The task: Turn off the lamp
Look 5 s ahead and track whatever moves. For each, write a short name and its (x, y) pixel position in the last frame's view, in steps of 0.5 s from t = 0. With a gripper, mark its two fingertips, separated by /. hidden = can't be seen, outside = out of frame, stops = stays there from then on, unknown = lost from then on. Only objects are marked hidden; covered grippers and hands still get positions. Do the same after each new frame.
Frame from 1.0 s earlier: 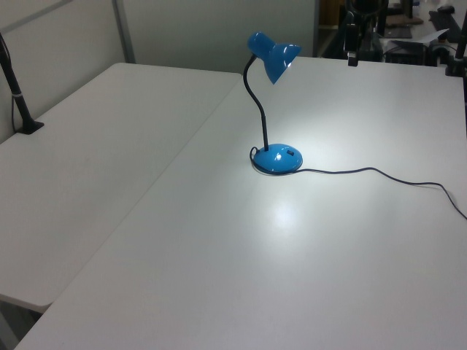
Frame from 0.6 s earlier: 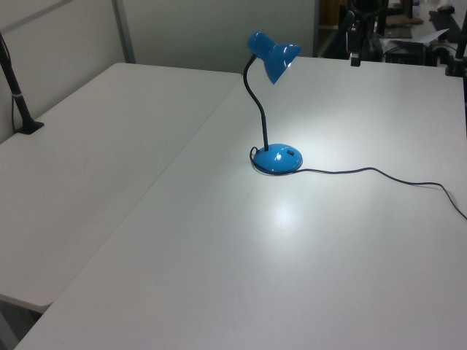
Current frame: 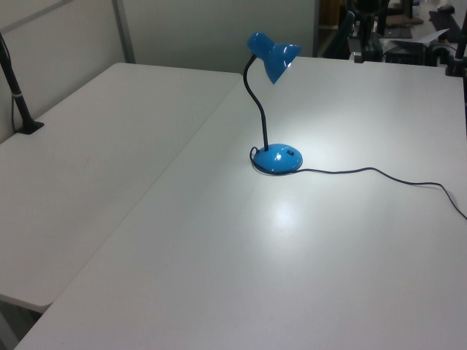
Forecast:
gripper: (360, 62)/(359, 63) (348, 94)/(347, 94) (331, 127)/(331, 127) (308, 143)/(308, 143) (298, 147)/(298, 148) (295, 151)/(294, 151) (295, 154)/(295, 154) (315, 149)/(315, 149) (339, 109)/(338, 110) (346, 68)/(345, 69) (350, 53)/(341, 66)

